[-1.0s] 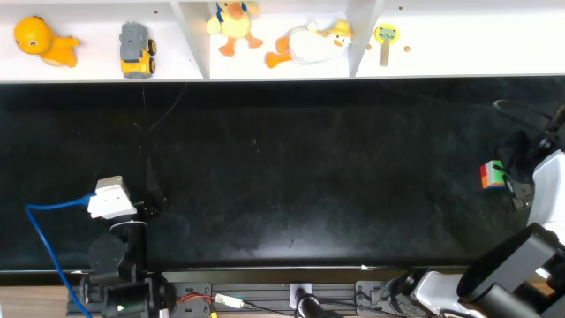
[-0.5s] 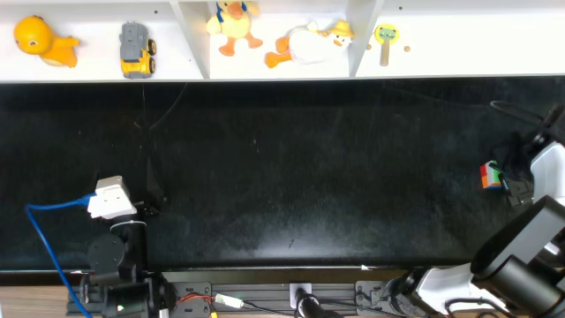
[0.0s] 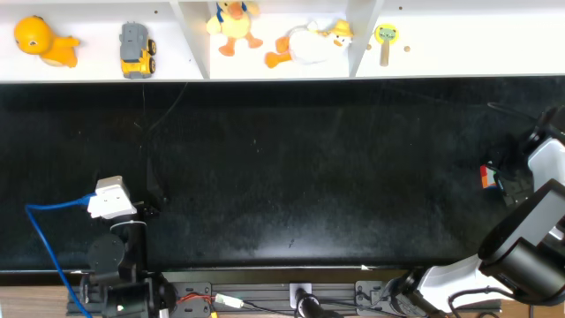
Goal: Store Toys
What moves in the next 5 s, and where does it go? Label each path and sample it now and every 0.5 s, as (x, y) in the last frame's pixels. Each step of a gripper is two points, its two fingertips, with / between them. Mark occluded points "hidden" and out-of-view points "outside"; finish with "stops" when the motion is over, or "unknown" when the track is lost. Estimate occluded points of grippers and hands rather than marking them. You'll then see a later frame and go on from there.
colorful puzzle cube: (494, 175) (489, 170) (486, 172) (510, 159) (547, 102) (534, 74) (526, 53) (510, 42) (497, 34) (491, 40) (490, 42)
robot's right gripper: (487, 159)/(507, 196) (486, 162)/(498, 182) (485, 167)/(496, 185) (511, 145)/(527, 163) (526, 79)/(551, 87) (518, 56)/(545, 56) (514, 46)/(539, 45) (500, 36)/(523, 36) (486, 24)/(509, 24) (481, 28)/(511, 29) (474, 38)/(513, 47)

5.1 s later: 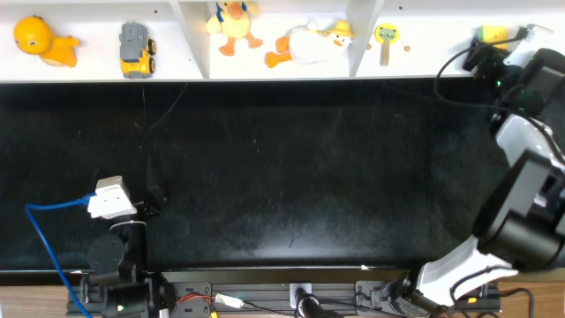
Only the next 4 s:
robot's right gripper: (475, 44)/(514, 55) (474, 71)/(521, 82) (442, 100)/(494, 98) (430, 100)/(480, 97) (419, 79)/(478, 73) (399, 128)/(451, 128) (391, 157)/(438, 158) stops

